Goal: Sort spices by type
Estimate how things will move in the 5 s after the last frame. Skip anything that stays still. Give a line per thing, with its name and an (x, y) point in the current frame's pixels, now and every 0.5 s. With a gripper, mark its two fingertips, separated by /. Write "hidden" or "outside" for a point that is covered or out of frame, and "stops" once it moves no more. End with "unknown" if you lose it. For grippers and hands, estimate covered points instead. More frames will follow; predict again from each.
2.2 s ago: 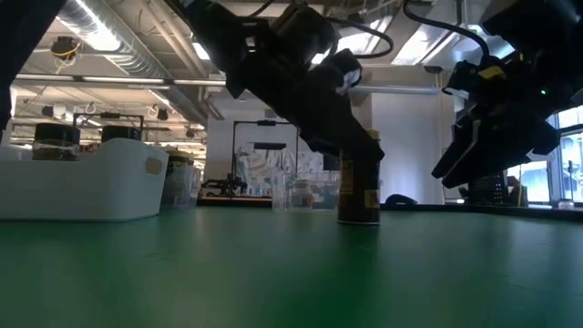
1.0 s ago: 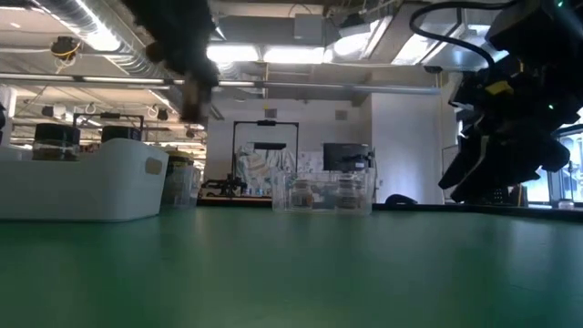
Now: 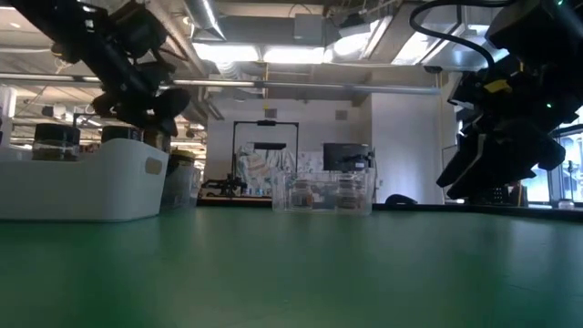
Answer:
robot's left gripper: (160, 133)/(175, 134) (150, 151)/(167, 152) (149, 149)/(171, 150) (201, 80)/(212, 64) (271, 77)/(275, 54) (310, 112)/(315, 95) (311, 108)/(315, 92) (312, 103)/(316, 86) stops
robot's right gripper: (451, 197)/(441, 186) (451, 197)/(441, 186) (453, 198)/(442, 187) (454, 197)/(442, 188) (481, 154)/(455, 160) outside outside outside outside outside (555, 100)/(543, 110)

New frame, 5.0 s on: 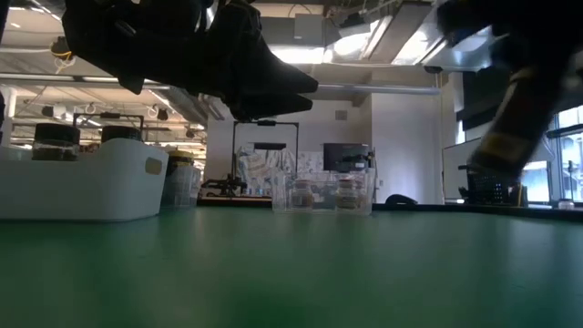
black spice tin with yellow lid: (516, 125) (473, 178) (455, 179) (455, 179) (455, 179) (455, 179) (456, 179) (438, 167) (341, 106) (251, 79) (171, 102)
robot's left gripper: (312, 104)/(316, 87) (312, 105)/(316, 88) (311, 107)/(315, 90) (328, 91)/(338, 75) (379, 97)/(393, 83) (434, 106)/(451, 95) (460, 155)/(481, 149) (464, 156)/(479, 152) (374, 81)/(387, 75) (236, 60)/(250, 59) (155, 84)/(172, 89)
robot's right gripper: (555, 100)/(543, 110) (491, 156)/(482, 156) (494, 136)/(474, 139) (539, 127)/(523, 128) (507, 145)/(515, 147) (491, 137)/(503, 138) (496, 151)/(506, 149) (496, 151)/(506, 148) (492, 151)/(502, 148) stops

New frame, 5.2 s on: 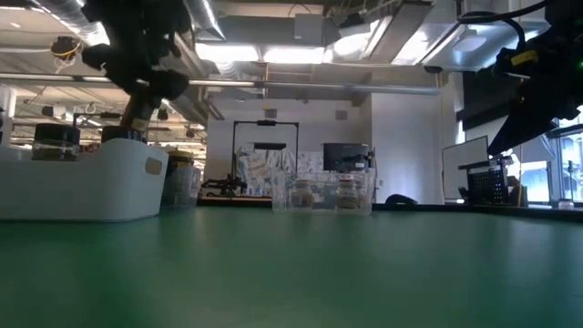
black spice tin with yellow lid: (139, 111) (136, 135) hidden hidden hidden hidden hidden hidden hidden hidden hidden
robot's left gripper: (139, 98)/(157, 105) (133, 126)/(151, 132) (135, 138)/(150, 146) (134, 143)/(150, 151) (132, 135)/(152, 145) (195, 110)/(211, 108) (269, 74)/(279, 56) (316, 125)/(331, 105) (316, 134)/(333, 112) stops
robot's right gripper: (491, 153)/(501, 149) (490, 153)/(501, 149) (490, 152)/(500, 148) (489, 152)/(500, 148) (489, 152)/(500, 148) (485, 148)/(496, 148) (518, 124)/(503, 144) outside outside outside outside

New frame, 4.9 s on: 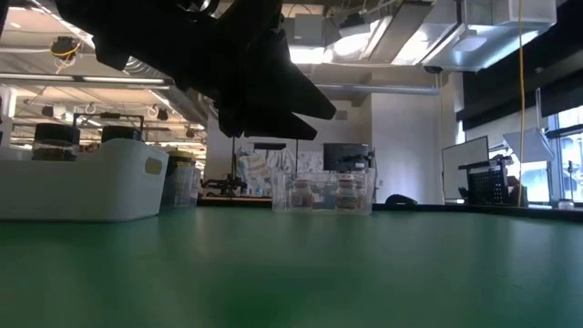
small glass jar of brown spice: hidden hidden (420, 115) (359, 132) (338, 169) (328, 189) (318, 194) stops
robot's left gripper: (316, 134)/(332, 113) (315, 134)/(332, 113) (285, 135)/(291, 116) (263, 141)/(267, 127) (270, 143)/(278, 132) (271, 143)/(279, 132) (271, 143)/(279, 131) (270, 144)/(280, 130) (294, 103)/(303, 75) (394, 84)/(431, 41) (420, 65)/outside
robot's right gripper: outside outside (466, 117)/(450, 113) (358, 126)/(359, 123) (335, 166)/(337, 163) (337, 190)/(337, 186) (332, 189)/(333, 180) (368, 118)/(362, 121) (488, 92)/(454, 105) outside outside

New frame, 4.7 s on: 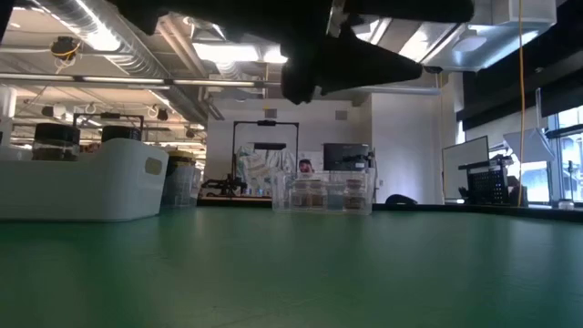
tall glass spice jar with gold lid: hidden hidden hidden hidden hidden hidden hidden hidden hidden (541, 123) (457, 137)
robot's left gripper: (421, 65)/(467, 10) (419, 66)/outside (416, 68)/outside (416, 68)/outside (416, 68)/outside (416, 67)/outside (416, 67)/outside (416, 66)/outside (410, 61)/outside (309, 50)/(331, 5) (232, 56)/(237, 16)
robot's right gripper: outside outside outside outside outside outside outside outside outside (569, 125)/(502, 109) (453, 123)/(404, 128)

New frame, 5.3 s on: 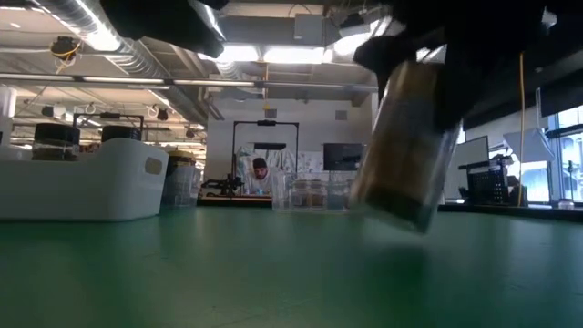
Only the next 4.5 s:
tall glass spice jar with gold lid: (407, 146) (382, 159) (380, 159) (380, 159) (382, 159) (378, 119) (229, 25) hidden hidden hidden
robot's left gripper: (219, 49)/outside (220, 48)/outside (314, 38)/outside (370, 57)/outside (362, 147)/(417, 119) (386, 134)/(428, 112) outside outside outside outside
robot's right gripper: (439, 129)/(392, 137) (460, 101)/(390, 120) outside/(513, 132) outside/(544, 230) outside/(536, 231) (577, 242)/(532, 227) (571, 239)/(528, 224) (572, 238)/(529, 225) (549, 238)/(517, 226) (557, 242)/(518, 227)

